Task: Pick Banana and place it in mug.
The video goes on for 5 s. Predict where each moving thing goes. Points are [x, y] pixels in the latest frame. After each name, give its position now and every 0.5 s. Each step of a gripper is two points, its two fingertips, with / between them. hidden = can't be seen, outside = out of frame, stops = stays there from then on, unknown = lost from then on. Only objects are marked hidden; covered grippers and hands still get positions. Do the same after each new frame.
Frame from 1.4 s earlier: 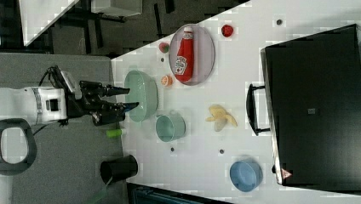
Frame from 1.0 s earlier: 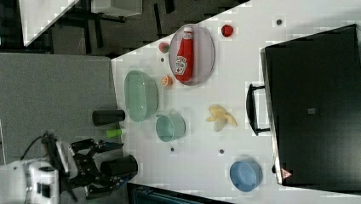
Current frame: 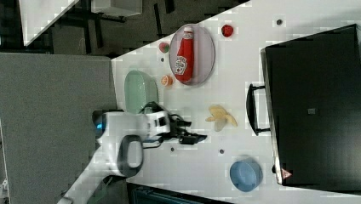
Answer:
peeled toy banana: [221, 117] [221, 117] [221, 119] [212, 121] [202, 123] [177, 126] [139, 131] [131, 134] [139, 135] [161, 132] [170, 131]
black robot gripper: [192, 123]/[207, 137] [207, 116]/[223, 128] [218, 120]/[228, 125] [213, 122]/[220, 126] [201, 123]/[209, 127] [176, 127]/[184, 131] [138, 133]/[146, 138] [130, 136]/[137, 141] [135, 134]/[141, 141] [149, 127]/[158, 140] [149, 121]/[159, 139]

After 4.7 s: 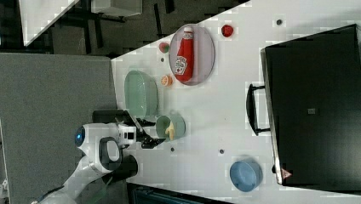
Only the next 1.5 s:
black robot gripper: [156, 124]/[165, 139] [143, 118]/[153, 139] [130, 113]/[141, 138] [118, 107]/[129, 138]

